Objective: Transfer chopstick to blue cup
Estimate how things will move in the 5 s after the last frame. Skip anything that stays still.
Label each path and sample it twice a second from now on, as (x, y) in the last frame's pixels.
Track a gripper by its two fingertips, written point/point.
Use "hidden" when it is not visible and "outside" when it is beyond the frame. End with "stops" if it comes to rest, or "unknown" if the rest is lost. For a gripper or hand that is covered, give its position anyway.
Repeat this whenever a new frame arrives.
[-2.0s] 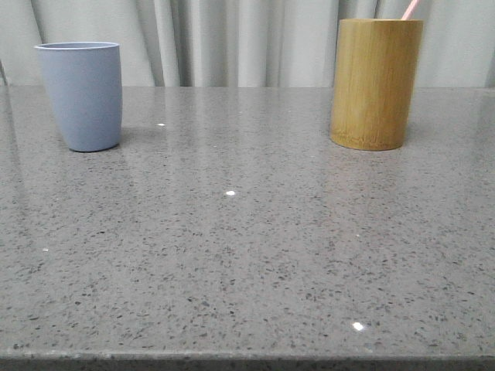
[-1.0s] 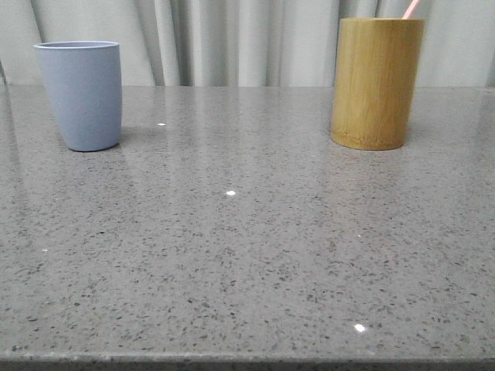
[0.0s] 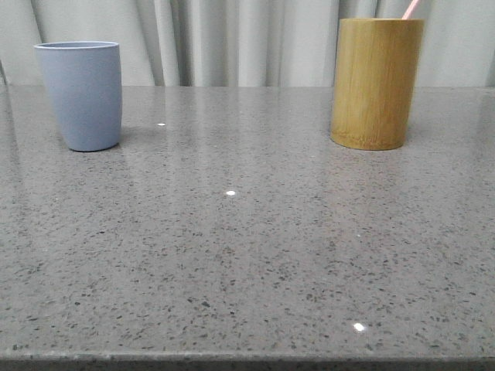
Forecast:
blue cup: (83, 96) (83, 96) (83, 96) (84, 96) (86, 95) (88, 95) (148, 72) (236, 75) (250, 104) stops
black gripper: outside outside outside outside outside (59, 68)/(73, 65) (115, 39)/(126, 35) (207, 42)/(217, 39) (221, 73)/(231, 70) (198, 74)/(245, 71) outside

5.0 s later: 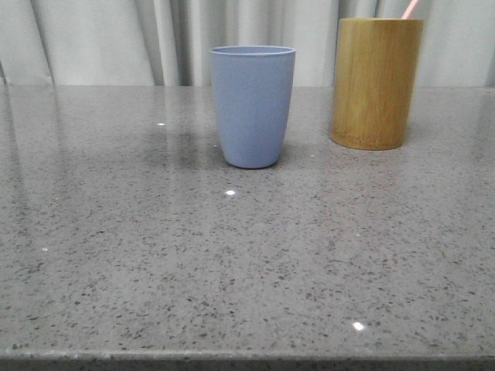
pink chopstick: (406, 17) (406, 17) (406, 17) (406, 17) (406, 17) (407, 16) (411, 14) (400, 11) (362, 8) (289, 8) (266, 25)

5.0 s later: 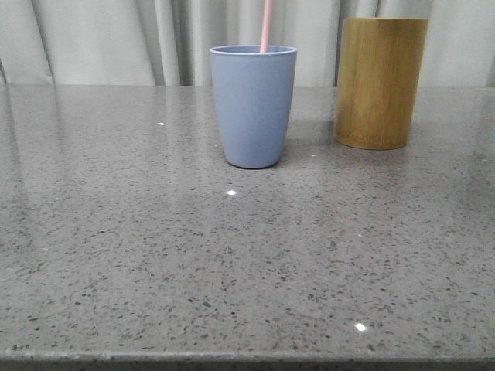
pink chopstick: (266, 25) (261, 35) (250, 40) stops

